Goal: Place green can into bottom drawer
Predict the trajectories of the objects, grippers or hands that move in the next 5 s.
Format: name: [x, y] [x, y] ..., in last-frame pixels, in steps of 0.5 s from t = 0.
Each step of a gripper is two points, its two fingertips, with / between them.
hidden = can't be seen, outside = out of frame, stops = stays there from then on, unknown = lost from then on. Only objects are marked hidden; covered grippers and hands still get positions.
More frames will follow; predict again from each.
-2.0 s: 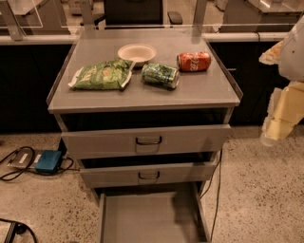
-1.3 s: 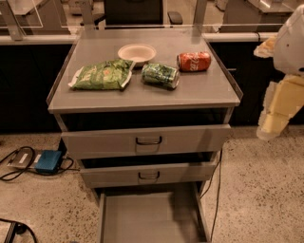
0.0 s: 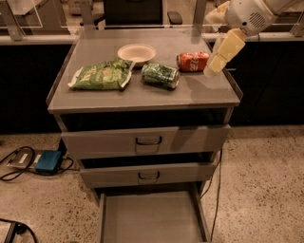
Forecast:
red Coca-Cola can: [194, 62] [194, 62] [194, 62] [194, 62] [194, 62] [195, 62] [195, 62] [201, 59] [202, 57] stops
robot gripper: [209, 74]/[207, 18] [188, 77]/[198, 29] [185, 78]/[198, 32] [181, 83]/[197, 40] [171, 86]/[192, 48] [162, 83]/[183, 49] [155, 83]/[175, 54] [155, 83]/[173, 57] [156, 81]/[165, 64] [156, 79]/[161, 67] [156, 79]/[161, 67]

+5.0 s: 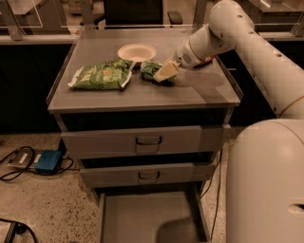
green can: [158, 73] [158, 71] [161, 68] [171, 69] [182, 80] [187, 96] [188, 101] [186, 132] [181, 175] [177, 190] [171, 199]
robot gripper: [156, 79]/[161, 67] [156, 77]/[161, 65] [159, 74]/[164, 62] [169, 77]/[174, 63] [180, 88]/[185, 73] [184, 105]/[190, 88] [186, 110]/[191, 93] [183, 141]/[190, 123] [179, 184]/[186, 166] [175, 201]/[182, 182] [169, 208]/[175, 191]

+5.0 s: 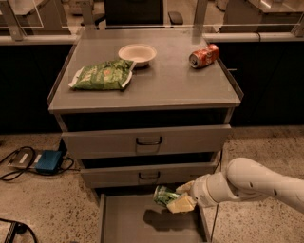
green can: [171, 199] [169, 201] [164, 208] [161, 211] [158, 210] [157, 212] [158, 213] [156, 215] [157, 223] stops
robot gripper: [169, 208]/[175, 191] [168, 210]/[173, 193] [163, 216]/[168, 200] [161, 220]/[166, 204] [158, 218]/[162, 203] [157, 218]/[161, 205] [158, 219]/[162, 206] [156, 222]/[160, 208] [157, 229]/[161, 215] [155, 229]/[160, 215] [154, 229]/[159, 215]

